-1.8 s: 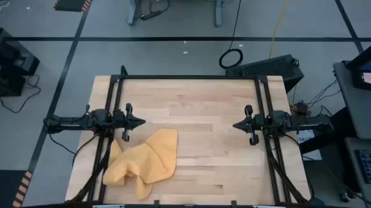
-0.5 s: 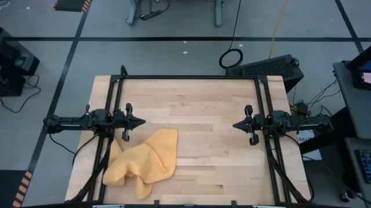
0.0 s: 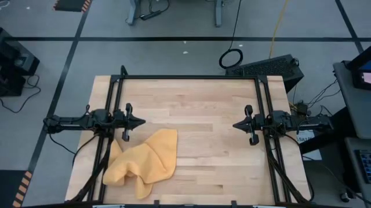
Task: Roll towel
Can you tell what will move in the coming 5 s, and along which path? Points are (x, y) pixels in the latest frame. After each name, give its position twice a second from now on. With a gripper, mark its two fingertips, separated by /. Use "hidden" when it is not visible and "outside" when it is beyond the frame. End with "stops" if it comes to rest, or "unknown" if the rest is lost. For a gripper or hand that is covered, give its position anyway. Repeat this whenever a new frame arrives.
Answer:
robot's left gripper: (146, 122)/(146, 123) (146, 122)/(146, 123) (146, 122)/(146, 123) (146, 122)/(146, 123) (146, 122)/(146, 123) (146, 121)/(146, 122) (146, 120)/(146, 121) (136, 109)/(136, 110) (153, 127)/(153, 128) (160, 132)/(160, 133) (163, 137)/(163, 138)
robot's right gripper: (233, 126)/(233, 126) (233, 126)/(233, 126) (233, 126)/(233, 126) (235, 123)/(235, 123) (244, 112)/(244, 112) (236, 106)/(236, 106) (216, 118)/(216, 118) (204, 126)/(204, 126) (191, 134)/(191, 134) (176, 139)/(176, 135) (174, 133)/(176, 127)

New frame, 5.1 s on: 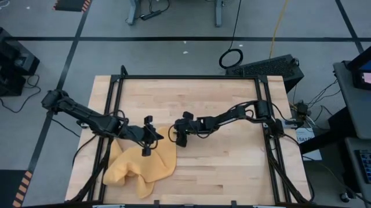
yellow-orange towel: (145, 161) (147, 159) (148, 158) (148, 158) (150, 154) (153, 150) (152, 148) (149, 149) (150, 149) (163, 145) (179, 140)
robot's left gripper: (164, 137)/(164, 138) (167, 132)/(167, 132) (169, 126)/(171, 133) (174, 133)/(174, 140) (176, 130)/(176, 130) (176, 120)/(177, 120) (167, 110)/(167, 110) (159, 118)/(159, 118) (159, 119)/(159, 119) (149, 111)/(149, 111) (154, 108)/(154, 109)
robot's right gripper: (175, 132)/(177, 126) (178, 129)/(178, 129) (180, 134)/(180, 134) (181, 135)/(181, 135) (190, 140)/(191, 134) (183, 156)/(185, 149) (178, 153)/(179, 145) (185, 148)/(187, 140) (178, 150)/(178, 143) (189, 123)/(189, 123) (205, 120)/(205, 120)

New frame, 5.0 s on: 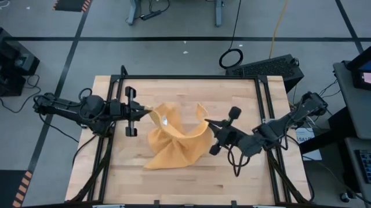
robot's left gripper: (154, 108)/(154, 109) (166, 121)/(166, 121) (179, 132)/(179, 132) (180, 145)/(180, 145) (179, 147)/(179, 150) (181, 146)/(180, 153) (183, 155)/(183, 156) (182, 155)/(182, 155) (180, 156)/(179, 156) stops
robot's right gripper: (205, 120)/(205, 120) (208, 141)/(209, 137) (190, 146)/(195, 136) (181, 148)/(184, 141) (182, 148)/(182, 148) (182, 150)/(182, 150) (182, 151)/(182, 151) (194, 158)/(195, 152) (214, 161)/(213, 153) (214, 153)/(212, 147) (212, 150)/(210, 146)

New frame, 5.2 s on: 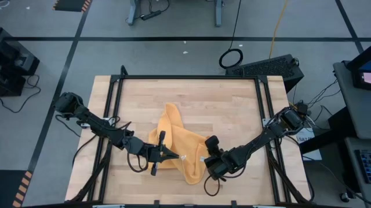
yellow-orange towel: (181, 146) (181, 146) (181, 145) (183, 142) (189, 131) (194, 118) (193, 118) (187, 123) (187, 131) (186, 135) (185, 137)
robot's left gripper: (179, 157)/(179, 157) (179, 157)/(179, 158) (177, 158)/(177, 158) (163, 127)/(163, 127) (168, 94)/(168, 94) (167, 77)/(167, 77) (157, 73)/(156, 73) (162, 87)/(162, 87) (195, 112)/(195, 112) (201, 113)/(201, 114) (209, 122)/(208, 123)
robot's right gripper: (209, 152)/(208, 150) (207, 158)/(207, 158) (207, 162)/(207, 162) (225, 134)/(225, 134) (235, 93)/(235, 93) (237, 89)/(237, 89) (229, 81)/(229, 81) (213, 88)/(213, 88) (208, 107)/(208, 107) (213, 115)/(213, 115) (215, 116)/(215, 116)

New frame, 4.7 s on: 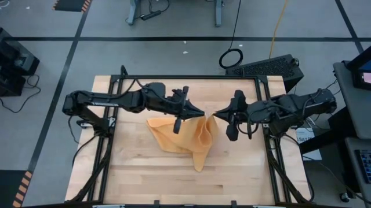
yellow-orange towel: (185, 136) (185, 137) (185, 139) (186, 140) (188, 140) stops
robot's left gripper: (205, 114)/(205, 115) (210, 125)/(209, 126) (208, 134)/(208, 135) (194, 151)/(194, 152) (194, 158)/(193, 159) (195, 159)/(194, 160) (194, 163)/(194, 164) (191, 170)/(190, 171) (190, 170)/(190, 171) (191, 169)/(190, 170) (187, 173)/(186, 173)
robot's right gripper: (214, 114)/(214, 114) (215, 123)/(215, 123) (216, 131)/(216, 131) (216, 151)/(216, 151) (213, 161)/(213, 161) (218, 164)/(218, 163) (211, 187)/(215, 186) (213, 175)/(219, 174) (208, 176)/(214, 175) (206, 175)/(211, 175) (206, 173)/(207, 173)

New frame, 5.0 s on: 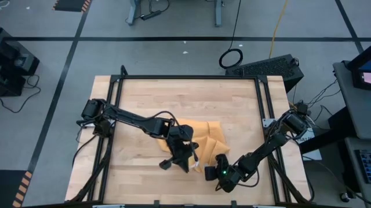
robot's left gripper: (187, 173)/(186, 173) (192, 173)/(192, 173) (203, 169)/(202, 170) (205, 166)/(201, 170) (184, 144)/(180, 152) (176, 166)/(167, 174) (185, 178)/(178, 184) (189, 179)/(182, 182) (191, 178)/(187, 181) (188, 173)/(187, 173) (191, 172)/(184, 177)

